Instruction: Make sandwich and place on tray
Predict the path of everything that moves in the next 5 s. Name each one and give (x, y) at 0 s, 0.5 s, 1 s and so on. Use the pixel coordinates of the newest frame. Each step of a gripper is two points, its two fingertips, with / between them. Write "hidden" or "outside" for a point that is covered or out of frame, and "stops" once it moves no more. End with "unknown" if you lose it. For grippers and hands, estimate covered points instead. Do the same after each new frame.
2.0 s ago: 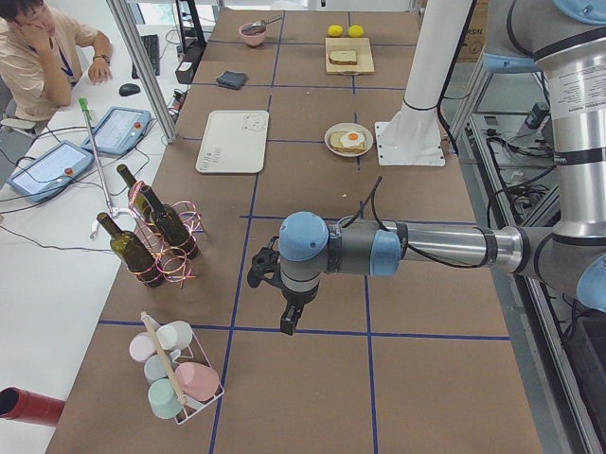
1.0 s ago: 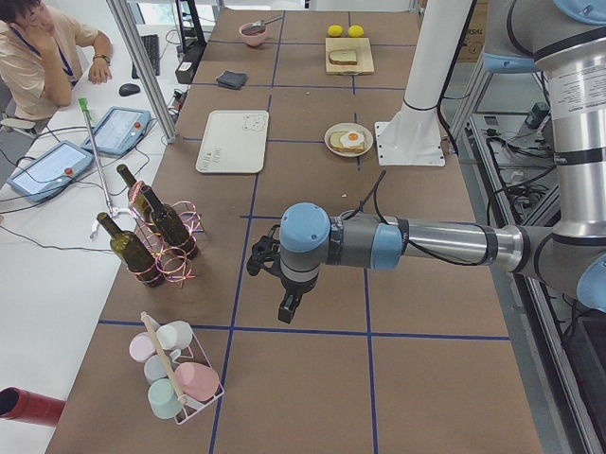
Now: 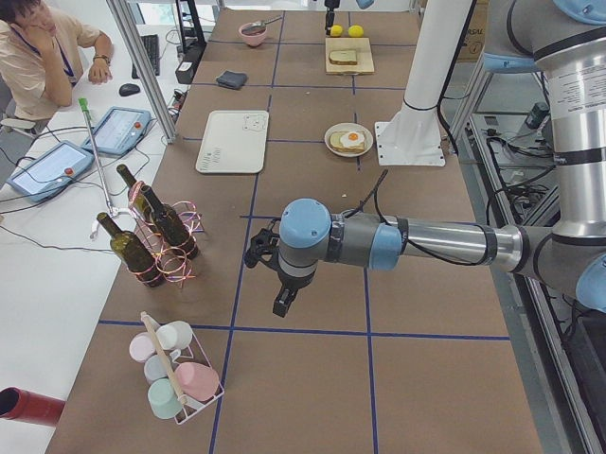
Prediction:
plain bread slice: (343, 58) (343, 58) (343, 58) (343, 58) (343, 58) (344, 58) (343, 62) (341, 72) (339, 83) (339, 96) (344, 117)
robot's right gripper: (328, 38)/(327, 33) (334, 49)/(332, 45) (340, 53)/(338, 49) (341, 55)/(340, 52) (341, 55)/(340, 53) (341, 56)/(341, 55) (341, 55)/(340, 55) (342, 54)/(341, 54) (335, 70)/(334, 71) (336, 97)/(336, 97) (346, 119)/(346, 119)

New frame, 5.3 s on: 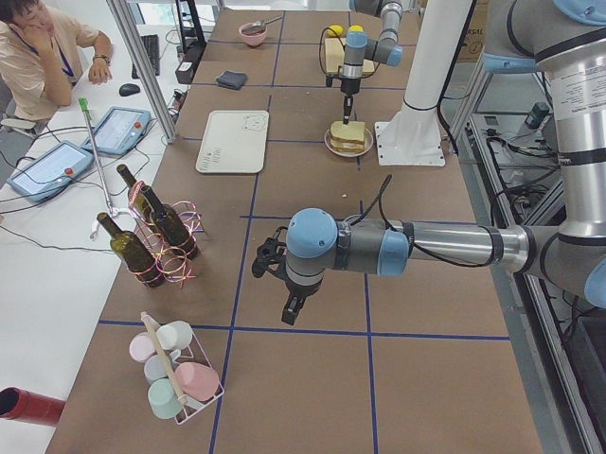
robot's left gripper: (292, 317)/(306, 285) (292, 317)/(307, 285) (280, 305)/(297, 275) (230, 252)/(258, 232) (242, 210)/(267, 191) (271, 181)/(286, 161) (307, 162)/(314, 142) (332, 161)/(334, 143) (341, 161)/(342, 147) (343, 163)/(344, 152) (347, 160)/(348, 153)
robot's right gripper: (346, 126)/(346, 125) (342, 124)/(342, 122) (326, 101)/(328, 94) (302, 71)/(300, 63) (297, 30)/(292, 20) (322, 5)/outside (331, 2)/outside stops

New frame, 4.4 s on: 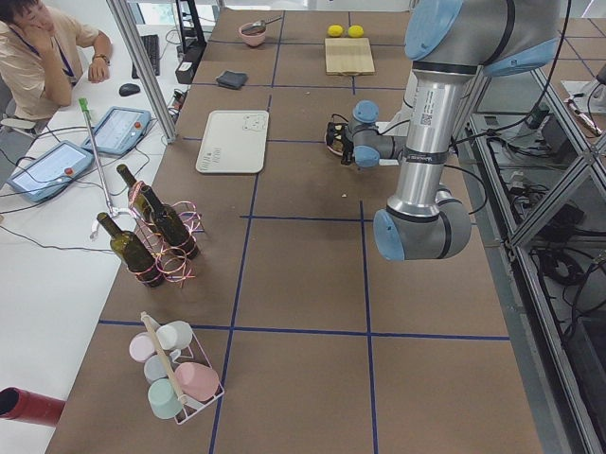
plain bread slice: (345, 132) (345, 132) (345, 132) (343, 128) (333, 120) (287, 114) (240, 111) (236, 121) (233, 129) stops
round plate with egg on toast: (348, 140) (348, 140) (348, 140) (347, 135) (336, 126) (290, 120) (244, 118) (240, 127) (236, 135) stops
robot's left gripper: (343, 163)/(344, 151) (346, 160)/(347, 152) (350, 159)/(350, 154) (350, 154)/(350, 153) (336, 144)/(336, 143) (287, 133)/(287, 132) (241, 137)/(242, 136) (232, 148)/(232, 148) (229, 149)/(232, 139) (232, 154)/(241, 136) (246, 171)/(261, 154)

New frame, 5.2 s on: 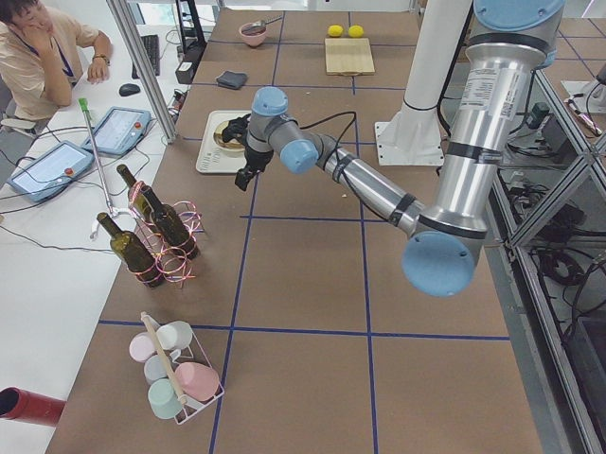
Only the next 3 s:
robot's left gripper: (244, 189)/(260, 172) (259, 263)/(276, 238) (289, 332)/(306, 300) (301, 353)/(315, 319) (299, 350)/(311, 316) stops

